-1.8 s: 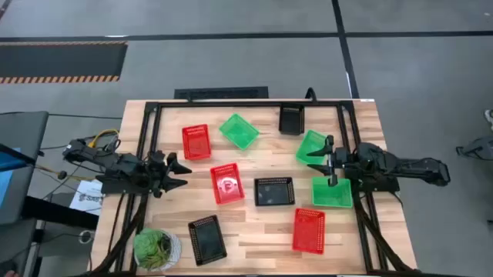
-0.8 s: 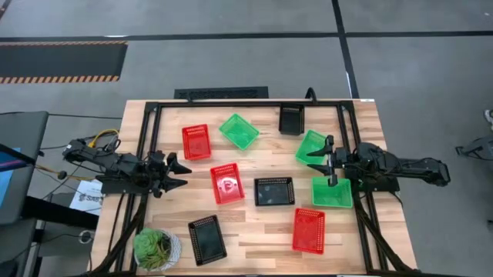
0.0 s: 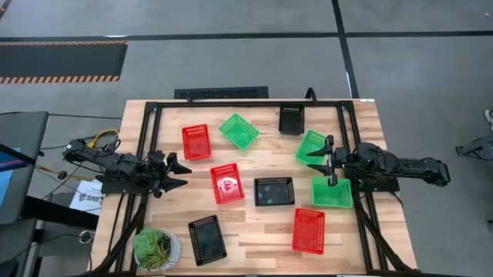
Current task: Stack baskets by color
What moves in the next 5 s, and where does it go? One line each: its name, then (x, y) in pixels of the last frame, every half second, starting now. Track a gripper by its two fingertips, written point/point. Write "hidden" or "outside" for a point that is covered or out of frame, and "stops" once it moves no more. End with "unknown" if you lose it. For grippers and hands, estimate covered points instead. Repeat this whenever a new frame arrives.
robot's left gripper: (191, 172)/(187, 182) (191, 160)/(189, 168) (190, 159)/(188, 163) (188, 152)/(186, 152) (184, 144)/(183, 143) (165, 124)/(155, 123) (162, 113)/(163, 113) (159, 114)/(164, 111) (163, 120)/(170, 117) stops
robot's right gripper: (307, 165)/(306, 155) (306, 160)/(307, 150) (307, 159)/(307, 150) (308, 155)/(307, 151) (308, 153)/(307, 152) (340, 126)/(334, 121) (329, 115)/(333, 115) (322, 142)/(331, 143) (328, 151)/(338, 152) (321, 159)/(330, 160) (321, 161)/(322, 161)

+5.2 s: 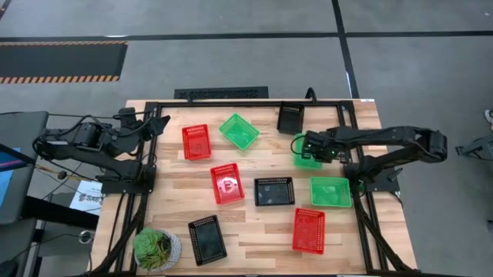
green plastic basket: (308, 152) (280, 124) (246, 125) (243, 124) (238, 121) (242, 127) (244, 130) (247, 132) stops
robot's right gripper: (318, 159)/(318, 159) (287, 126)/(287, 126) (251, 122)/(251, 122) (251, 116)/(251, 116) (246, 118)/(246, 118) (249, 124)/(249, 124) (253, 130)/(254, 128) (255, 132)/(257, 130) (251, 130)/(256, 122) (258, 125)/(263, 116) (255, 126)/(260, 117)

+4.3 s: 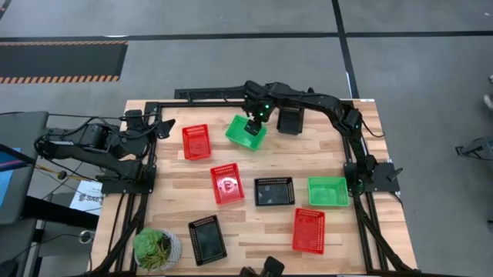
green plastic basket: (246, 133) (246, 133) (246, 134) (246, 132) (243, 124) stops
green plastic basket: (246, 134) (246, 134) (246, 134) (246, 133) (243, 125) stops
red plastic basket: (196, 142) (196, 142) (196, 142) (196, 142) (196, 142) (196, 142) (196, 142) (196, 142) (197, 142) (206, 136) (210, 132)
robot's left gripper: (166, 122)/(174, 120) (166, 122)/(175, 120) (166, 122)/(175, 120) (166, 122)/(174, 120) (166, 122)/(174, 120) (166, 122)/(174, 120) (178, 142)/(187, 143) (184, 163)/(195, 164) (187, 155)/(198, 154) (196, 140)/(206, 139) (204, 128)/(213, 125)
robot's right gripper: (252, 129)/(257, 121) (255, 126)/(260, 117) (255, 130)/(259, 121) (259, 129)/(262, 126) (257, 126)/(258, 126) (248, 125)/(253, 124) (250, 118)/(259, 113) (265, 114)/(272, 108) (270, 111)/(278, 104) (272, 112)/(279, 105) (275, 107)/(282, 101)

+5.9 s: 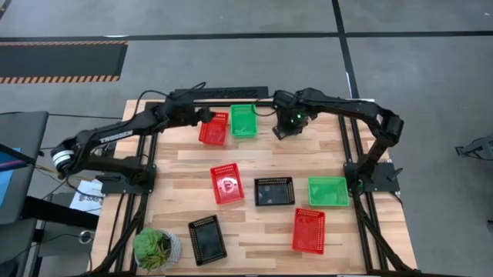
black plastic basket: (274, 192) (274, 192) (276, 192) (276, 194) (275, 201) (273, 209) (281, 169) (289, 129) (292, 107) (289, 114) (290, 118)
robot's left gripper: (207, 114)/(215, 113) (205, 120)/(212, 121) (203, 124)/(210, 124) stops
robot's right gripper: (286, 135)/(293, 131) (282, 183)/(281, 175) (278, 188)/(277, 180) (279, 185)/(279, 177) (279, 195)/(278, 185) (275, 201)/(274, 191) (274, 196)/(274, 195) (288, 124)/(288, 124) (299, 111)/(300, 111) (298, 113)/(301, 114) (294, 112)/(301, 113)

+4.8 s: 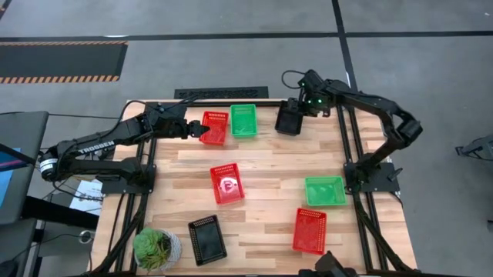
green plastic basket: (325, 191) (325, 191) (325, 191) (325, 191) (321, 193) (301, 179) (267, 147) (245, 118) (244, 115) (249, 120) (249, 121)
robot's right gripper: (295, 113)/(301, 114) (306, 142)/(314, 139) (321, 183)/(324, 176) (320, 183)/(322, 175) (320, 182)/(321, 179) (309, 170)/(309, 170) (272, 141)/(272, 141) (249, 111)/(250, 111) (253, 114)/(254, 114) (256, 116)/(257, 116) (256, 117)/(259, 116)

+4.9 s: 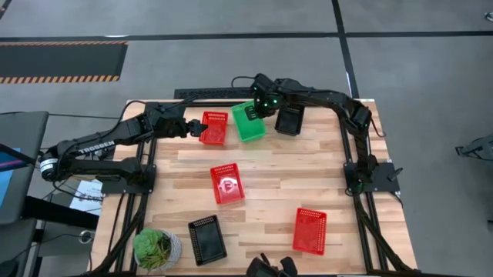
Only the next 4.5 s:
red plastic basket: (310, 232) (310, 232) (310, 232) (310, 232) (310, 232) (309, 231) (305, 223) (293, 175) (246, 138) (218, 124)
robot's left gripper: (199, 125)/(207, 125) (199, 125)/(207, 126) (200, 126)/(208, 127) (200, 127)/(208, 127) (201, 128)/(208, 128) (201, 128)/(208, 128) (201, 128)/(208, 128) (196, 121)/(203, 121) (183, 111)/(190, 110) (181, 111)/(188, 110)
robot's right gripper: (256, 117)/(259, 117) (257, 112)/(264, 109) (295, 153)/(303, 146) (324, 200)/(336, 197) (322, 229)/(334, 228) (317, 234)/(327, 233) (320, 227)/(321, 227) (305, 176)/(305, 176) (255, 139)/(255, 139) (226, 125)/(226, 125)

